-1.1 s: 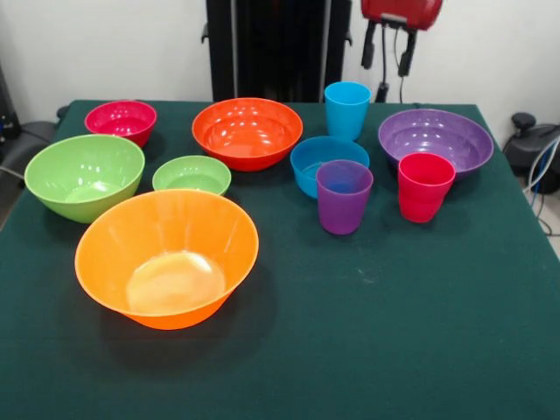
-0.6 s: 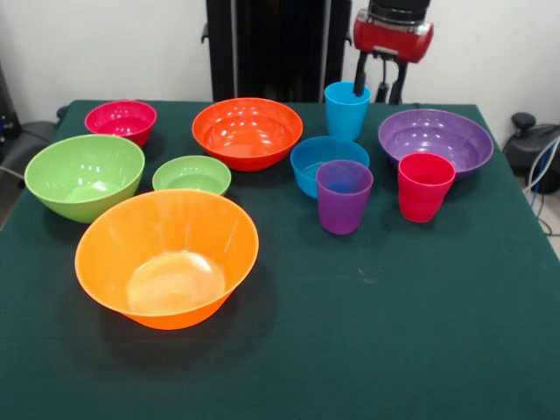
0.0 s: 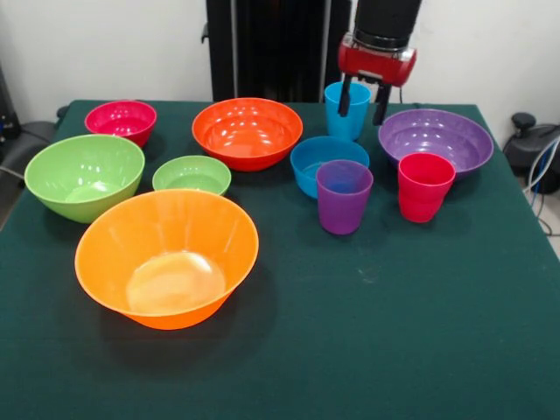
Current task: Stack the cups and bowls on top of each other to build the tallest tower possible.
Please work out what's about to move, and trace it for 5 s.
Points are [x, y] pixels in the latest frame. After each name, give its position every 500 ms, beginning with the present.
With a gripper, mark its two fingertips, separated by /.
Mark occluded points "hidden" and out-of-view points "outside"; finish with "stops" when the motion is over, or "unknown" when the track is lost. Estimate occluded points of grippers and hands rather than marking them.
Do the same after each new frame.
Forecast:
gripper: [376, 125]/[351, 117] [362, 139]/[337, 131] [350, 151]/[325, 143] [329, 166]/[303, 157] [306, 183]/[280, 173] [315, 190]/[289, 181] [317, 189]/[291, 180] [317, 176]/[291, 168] [324, 157]/[297, 150] [340, 140]/[312, 135] [345, 131]/[315, 126]

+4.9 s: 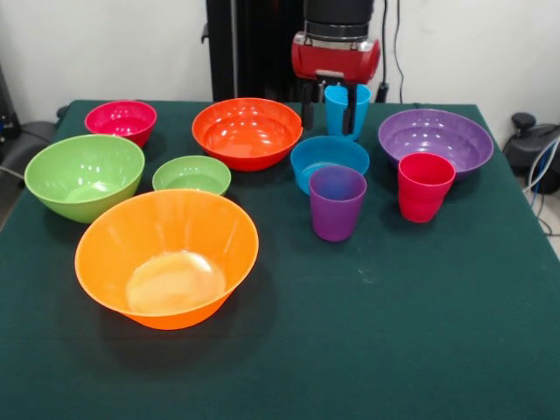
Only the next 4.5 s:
purple cup: [337, 202] [337, 202] [337, 202] [337, 202] [337, 202] [336, 201] [333, 194] [334, 192] [334, 178] [331, 157]
gripper: [346, 134]/[316, 129] [345, 128]/[314, 124] [337, 134]/[306, 129] [327, 159]/[297, 154] [323, 184]/[293, 178] [323, 199]/[296, 192] [323, 202]/[297, 196] [316, 200]/[316, 200] [314, 197]/[314, 197] [300, 137]/[300, 137]

